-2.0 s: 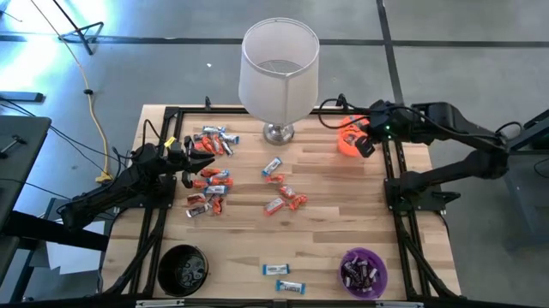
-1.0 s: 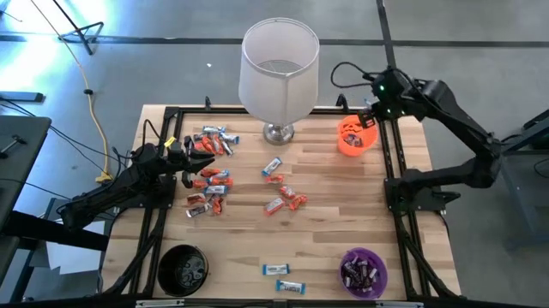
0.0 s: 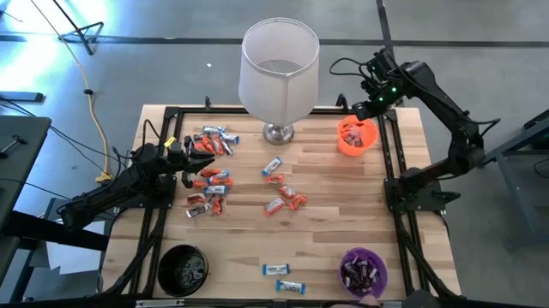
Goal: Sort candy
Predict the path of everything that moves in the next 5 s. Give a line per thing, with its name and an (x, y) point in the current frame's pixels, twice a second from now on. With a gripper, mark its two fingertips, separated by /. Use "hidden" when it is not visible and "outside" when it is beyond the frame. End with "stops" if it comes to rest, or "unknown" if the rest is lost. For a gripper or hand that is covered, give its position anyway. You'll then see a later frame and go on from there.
robot's right gripper: (361, 118)/(365, 117) (356, 128)/(360, 125) (334, 134)/(336, 130) (324, 151)/(324, 145) (305, 182)/(304, 176) (290, 179)/(289, 174) (281, 178)/(280, 172) (276, 168)/(276, 162) (277, 171)/(276, 161) (275, 170)/(273, 161) (272, 171)/(269, 162)

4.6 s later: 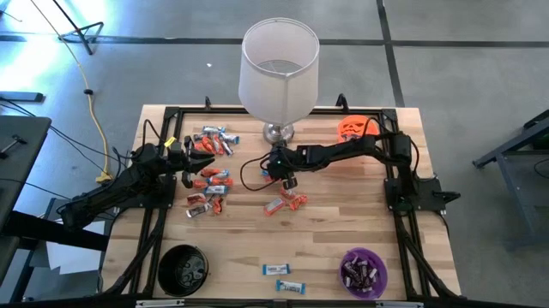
blue and white candy bar: (272, 167) (272, 167) (271, 167) hidden hidden hidden hidden hidden (349, 130) stops
robot's right gripper: (274, 170)/(272, 161) (271, 171)/(268, 162) (270, 171)/(269, 167) (270, 170)/(270, 169) (278, 166)/(278, 165) (297, 165)/(297, 165) (324, 158)/(324, 158) (352, 138)/(352, 138) (357, 126)/(358, 125) (354, 136)/(359, 130) (330, 185)/(333, 179)

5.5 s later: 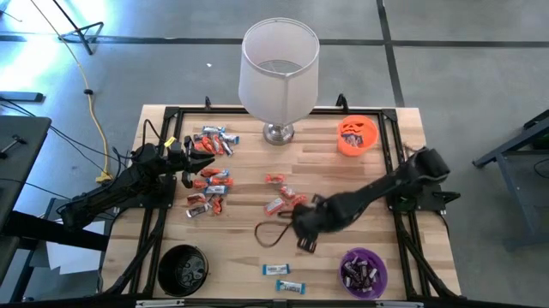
blue and white candy bar: (275, 269) (275, 269) hidden hidden hidden hidden hidden hidden (349, 133) hidden (353, 139)
robot's right gripper: (301, 231)/(304, 224) (287, 267)/(288, 259) (279, 269)/(280, 261) (277, 274)/(278, 264) (279, 264)/(279, 262) (296, 230)/(296, 229) (314, 196)/(314, 194) (359, 149)/(359, 148) (359, 130)/(362, 126) (345, 160)/(350, 153) (322, 219)/(325, 211)

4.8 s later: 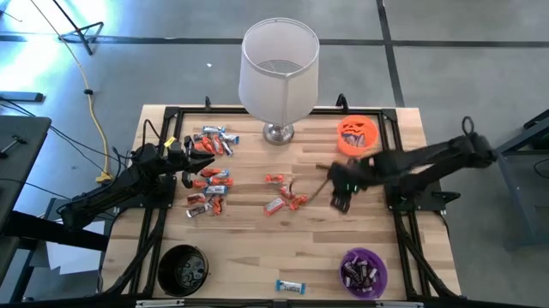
blue and white candy bar: (290, 287) (290, 287) (290, 287) (290, 287) (290, 287) hidden hidden hidden hidden hidden (349, 134)
robot's right gripper: (331, 194)/(335, 186) (310, 247)/(313, 238) (297, 279)/(298, 269) (295, 295)/(296, 285) (292, 292)/(292, 282) (290, 287)/(291, 277) (293, 276)/(293, 275) (314, 228)/(314, 228) (348, 161)/(348, 161) (357, 141)/(358, 140) (359, 135)/(362, 130)

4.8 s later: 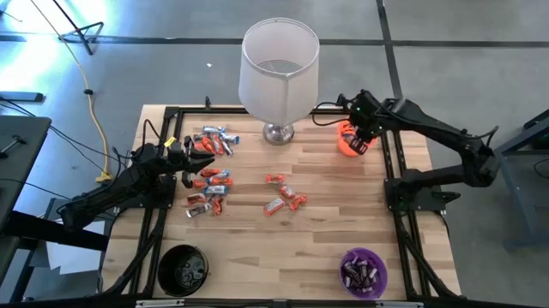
robot's left gripper: (215, 156)/(215, 159) (215, 156)/(215, 159) (215, 156)/(215, 159) (215, 156)/(215, 159) (214, 154)/(214, 157) (214, 155)/(214, 156) (215, 164)/(214, 165) (214, 162)/(213, 163) (217, 170)/(216, 171) (217, 155)/(216, 155) (216, 154)/(216, 155)
robot's right gripper: (359, 135)/(360, 134) (359, 136)/(365, 128) (328, 171)/(331, 164) (316, 202)/(318, 191) (312, 176)/(319, 166) (309, 179)/(315, 170) (307, 192)/(313, 184) (307, 199)/(313, 192) (306, 204)/(311, 197) stops

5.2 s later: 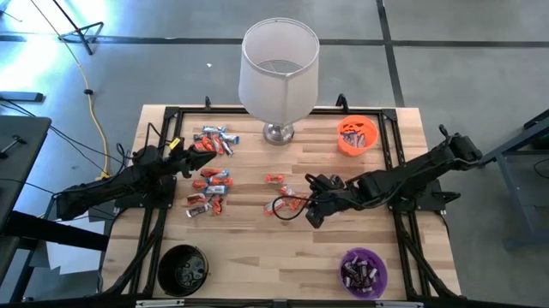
robot's left gripper: (216, 153)/(216, 154) (217, 154)/(217, 155) (216, 151)/(217, 152) (217, 155)/(218, 156) (216, 154)/(215, 156) (231, 167)/(231, 168) (246, 187)/(246, 188) (254, 190)/(254, 192) (268, 190)/(266, 199) (272, 180)/(272, 188) (270, 174)/(269, 182)
robot's right gripper: (304, 205)/(310, 198) (304, 203)/(309, 195) (304, 201)/(309, 193) (303, 196)/(309, 189) (303, 195)/(309, 188) (303, 198)/(309, 191) (314, 204)/(320, 197) (320, 204)/(326, 197) (321, 205)/(327, 198) (327, 204)/(332, 196) (328, 204)/(334, 196)

